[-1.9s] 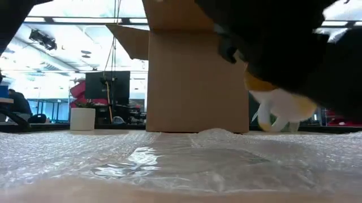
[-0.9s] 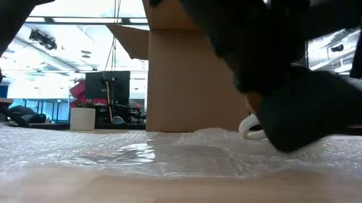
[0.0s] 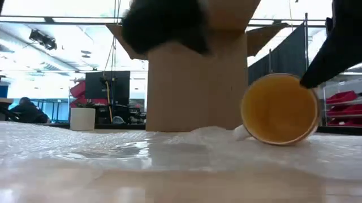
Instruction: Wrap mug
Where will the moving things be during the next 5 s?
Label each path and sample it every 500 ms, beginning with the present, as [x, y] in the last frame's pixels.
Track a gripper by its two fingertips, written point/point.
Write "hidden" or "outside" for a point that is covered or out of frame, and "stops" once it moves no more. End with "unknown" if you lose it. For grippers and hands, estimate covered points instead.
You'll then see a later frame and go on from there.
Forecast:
yellow and white mug: [279, 110] [259, 110] [253, 109] stops
bubble wrap sheet: [176, 145] [171, 143] stops
left gripper: [139, 50]/[208, 54] [93, 138]/[118, 138] [80, 166]/[92, 165] [102, 80]/[97, 78] [116, 27]/[76, 44] [61, 20]/[51, 19] [68, 16]/[61, 16] [78, 18]/[71, 18] [109, 34]/[83, 57] [109, 48]/[82, 65] [103, 50]/[81, 70]
right gripper: [303, 85]/[309, 85] [294, 73]/[300, 72] [278, 72]/[284, 71] [247, 23]/[252, 24] [201, 21]/[208, 23] [167, 16]/[173, 19] [198, 59]/[205, 60] [223, 78]/[231, 79] [255, 67]/[267, 66] [287, 42]/[300, 42] [270, 60]/[280, 60]

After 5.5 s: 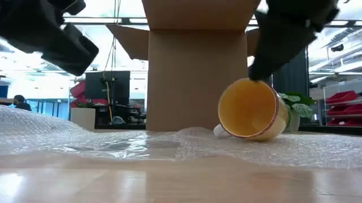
yellow and white mug: [252, 109] [274, 107] [274, 109] [270, 106] [264, 95] [254, 79] [244, 78] [263, 76] [275, 94] [264, 105] [257, 111]
left gripper: [97, 52]/[79, 74] [79, 114]/[92, 82] [74, 121]/[92, 85] [97, 106]/[100, 91] [114, 92]/[108, 91] [124, 80]/[118, 81] [139, 70]/[133, 71] [133, 81]/[127, 84] [114, 118]/[107, 119] [115, 138]/[107, 138] [124, 131]/[118, 132]
right gripper: [252, 78]/[259, 77] [284, 86]/[288, 77] [270, 103]/[275, 88] [270, 98]/[273, 86] [268, 85]/[271, 75] [261, 71]/[266, 60] [253, 71]/[258, 60] [272, 64]/[273, 52] [283, 79]/[286, 67] [272, 91]/[277, 80] [271, 96]/[275, 84]

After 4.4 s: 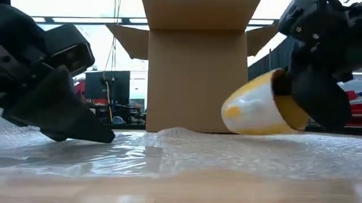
yellow and white mug: [265, 103] [258, 111] [254, 111] stops
bubble wrap sheet: [170, 148] [172, 146] [172, 146] [172, 146] [172, 146] [172, 146] [174, 144] [175, 142] [173, 140] [171, 142] [170, 144]
left gripper: [113, 139]/[106, 139] [120, 137]/[114, 138] [140, 108]/[135, 112] [156, 86]/[152, 92] [156, 88]/[152, 94] [156, 90]/[153, 96] [174, 81]/[170, 87] [196, 72]/[192, 77] [235, 57]/[231, 61] [244, 75]/[239, 79] [247, 81]/[242, 85]
right gripper: [274, 89]/[278, 78] [267, 100]/[271, 88] [288, 76]/[287, 66] [320, 71]/[316, 61] outside outside outside [335, 116]/[339, 110] [294, 105]/[300, 101] [317, 97]/[323, 93] outside

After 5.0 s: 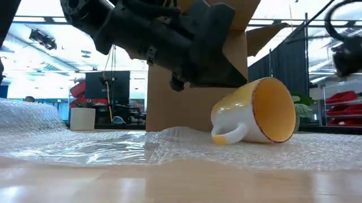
bubble wrap sheet: [170, 144] [170, 144] [170, 145] [174, 142] [179, 134] [181, 124] [181, 129] [176, 139] [173, 143] [173, 143] [175, 141]
left gripper: [247, 81]/[242, 85] [247, 81]/[243, 85] [248, 81]/[243, 85] [248, 81]/[244, 85] [247, 82]/[243, 86] [246, 82]/[242, 86] [246, 74]/[241, 78] [246, 73]/[241, 76] [246, 77]/[242, 81] [246, 80]/[242, 84] [245, 81]/[241, 85]
right gripper: outside outside [352, 135]/[356, 134] [338, 124]/[347, 125] [323, 115]/[330, 112] [277, 93]/[282, 85] [256, 96]/[260, 90] [292, 88]/[296, 83] outside outside [306, 125]/[310, 120]

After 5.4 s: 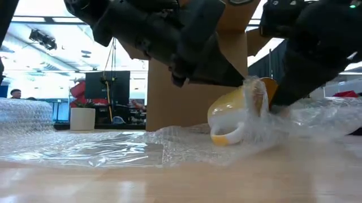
yellow and white mug: [249, 111] [249, 111] [249, 111] [249, 111] [249, 111] [249, 111] [249, 111] [250, 111] [250, 111] [246, 111] [238, 112]
bubble wrap sheet: [174, 138] [174, 140] [172, 145] [172, 145] [172, 145] [172, 141] [173, 136] [176, 133] [172, 132] [168, 128] [159, 125]
left gripper: [245, 81]/[241, 85] [271, 68]/[265, 72] [314, 80]/[303, 86] [336, 92]/[330, 99] [358, 105]/[357, 111] [346, 107]/[344, 113] [326, 106]/[321, 112] [334, 74]/[329, 80] [317, 20]/[311, 26] [239, 68]/[233, 70] [229, 89]/[224, 91]
right gripper: [270, 110]/[274, 104] [277, 101]/[281, 95] [294, 91]/[300, 86] outside outside outside outside outside [301, 127]/[305, 123] [258, 115]/[261, 110] [245, 114]/[248, 108]

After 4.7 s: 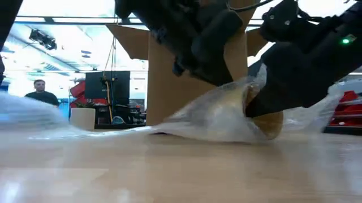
yellow and white mug: [243, 111] [235, 113] [239, 113] stops
bubble wrap sheet: [167, 125] [153, 124] [154, 124] [158, 125] [158, 125] [164, 123] [167, 122] [169, 122] [159, 125] [150, 124] [157, 125]
left gripper: [233, 86]/[227, 87] [226, 92]/[221, 94] [233, 91]/[227, 93] [241, 89]/[235, 92] [243, 78]/[239, 82] [248, 84]/[243, 88] stops
right gripper: [247, 114]/[249, 108] [244, 114]/[247, 107] [244, 115]/[247, 108] [247, 114]/[249, 107] [244, 114]/[247, 107] [251, 113]/[253, 107] [266, 59]/[270, 60] [301, 38]/[306, 41] [265, 97]/[269, 92] [244, 111]/[248, 104] [275, 56]/[280, 55]

